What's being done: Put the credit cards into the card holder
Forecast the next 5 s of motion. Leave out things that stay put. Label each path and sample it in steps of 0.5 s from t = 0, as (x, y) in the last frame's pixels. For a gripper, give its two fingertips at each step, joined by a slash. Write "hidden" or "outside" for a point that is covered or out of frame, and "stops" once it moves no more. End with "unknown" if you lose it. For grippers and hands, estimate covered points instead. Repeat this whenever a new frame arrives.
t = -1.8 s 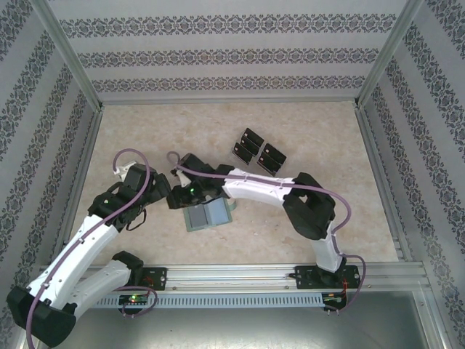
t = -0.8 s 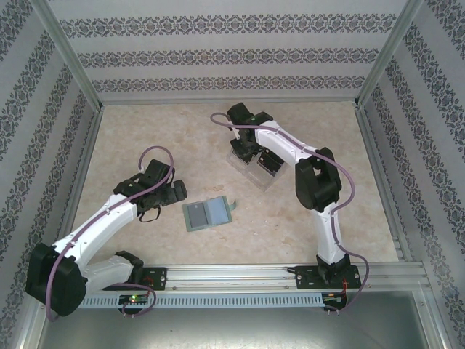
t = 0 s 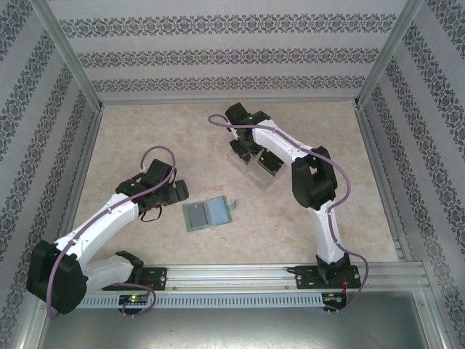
black credit card: (242, 153) (237, 145) (229, 135) (223, 172) (217, 201) (215, 204) (212, 207) (211, 209) stops
robot's left gripper: (156, 200)/(181, 192) (156, 200)/(181, 192) (159, 204)/(185, 199) (164, 215)/(190, 214) (161, 217)/(187, 216) (160, 219)/(186, 218) stops
robot's right gripper: (244, 151)/(247, 150) (242, 148)/(242, 148) (232, 134)/(233, 134) (228, 196)/(228, 196) (220, 200)/(220, 200) (218, 205)/(218, 205) (215, 209)/(216, 209) stops

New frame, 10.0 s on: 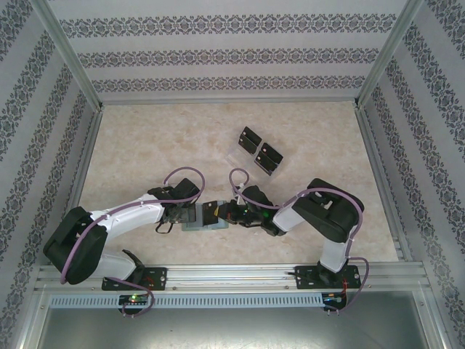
black credit card: (210, 213) (210, 212) (209, 212) (209, 213) (209, 212) (209, 214) (209, 214) (209, 214) (216, 215) (225, 211) (223, 206)
robot's left gripper: (161, 215)/(187, 215) (161, 215)/(187, 215) (161, 215)/(187, 215) (160, 215)/(187, 215) (160, 215)/(187, 215) (161, 215)/(187, 214) (156, 216)/(183, 214) (154, 215)/(180, 214) (164, 216)/(190, 213) (175, 213)/(199, 209) (168, 212)/(194, 208)
robot's right gripper: (216, 213)/(216, 213) (216, 212)/(216, 213) (214, 212)/(214, 212) (214, 213)/(214, 213) (213, 212)/(213, 212) (213, 214)/(214, 215) (213, 214)/(213, 214) (214, 214)/(214, 214) (222, 215)/(222, 215) (233, 211)/(233, 211) (225, 204)/(225, 204)

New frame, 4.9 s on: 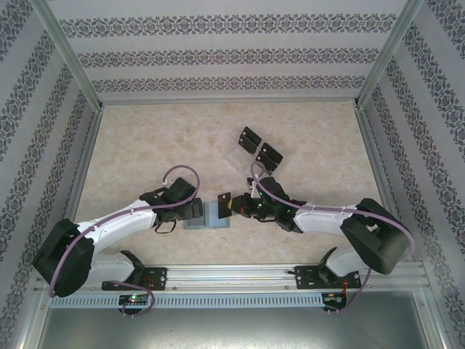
black credit card: (225, 205) (216, 208) (213, 210) (211, 211) (211, 212) (209, 212) (209, 213) (211, 214) (208, 214) (202, 214) (202, 216)
robot's left gripper: (171, 212)/(196, 208) (167, 212)/(193, 209) (163, 217)/(189, 215) stops
robot's right gripper: (229, 206)/(229, 206) (218, 209)/(219, 209) (218, 209)/(218, 209) (216, 211)/(216, 211) (215, 212)/(216, 212) (215, 213)/(215, 213) (213, 214)/(214, 214) (216, 215)/(216, 216) (213, 215)/(213, 215) (207, 216)/(208, 216) (207, 213)/(215, 216)

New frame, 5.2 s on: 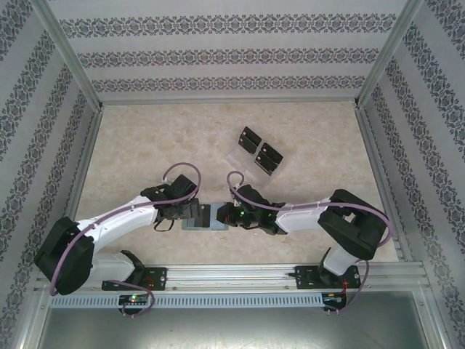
green card holder: (205, 216) (205, 216) (205, 216) (205, 216) (205, 216) (205, 216) (205, 216) (205, 216) (205, 216) (208, 215) (214, 213)
robot's left gripper: (166, 211)/(192, 209) (181, 211)/(207, 212) (185, 214)/(210, 216) (179, 214)/(204, 216) (173, 215)/(199, 215) (175, 208)/(201, 206) (180, 213)/(203, 209) (181, 214)/(203, 209) (181, 214)/(204, 209) (183, 215)/(205, 210) (199, 203)/(218, 199)
robot's right gripper: (216, 216)/(217, 216) (221, 221)/(221, 221) (220, 221)/(221, 221) (220, 220)/(221, 221) (220, 220)/(221, 221) (219, 220)/(220, 220) (222, 208)/(233, 210) (233, 211)/(244, 212) (236, 210)/(245, 210) (239, 212)/(240, 212) (240, 211)/(241, 211)

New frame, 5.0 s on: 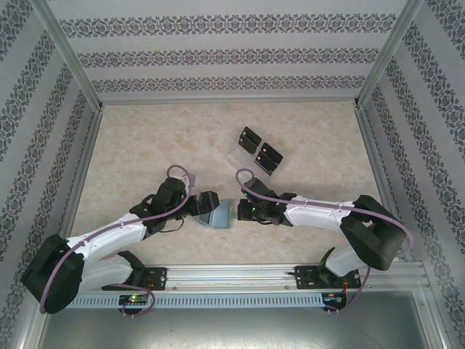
green card holder: (214, 213) (220, 213) (223, 213) stops
robot's left gripper: (199, 204)/(218, 199) (224, 207)/(242, 204) (223, 205)/(242, 201) (206, 189)/(229, 185) (184, 202)/(209, 204) (186, 205)/(211, 207) stops
robot's right gripper: (240, 211)/(241, 211) (245, 210)/(246, 211) (246, 210)/(247, 210) (242, 201)/(242, 201) (241, 200)/(242, 200) (238, 200)/(246, 200) (239, 201)/(246, 201) (241, 203)/(246, 202) (241, 202)/(244, 201) (241, 201)/(242, 201) (230, 199)/(231, 199)

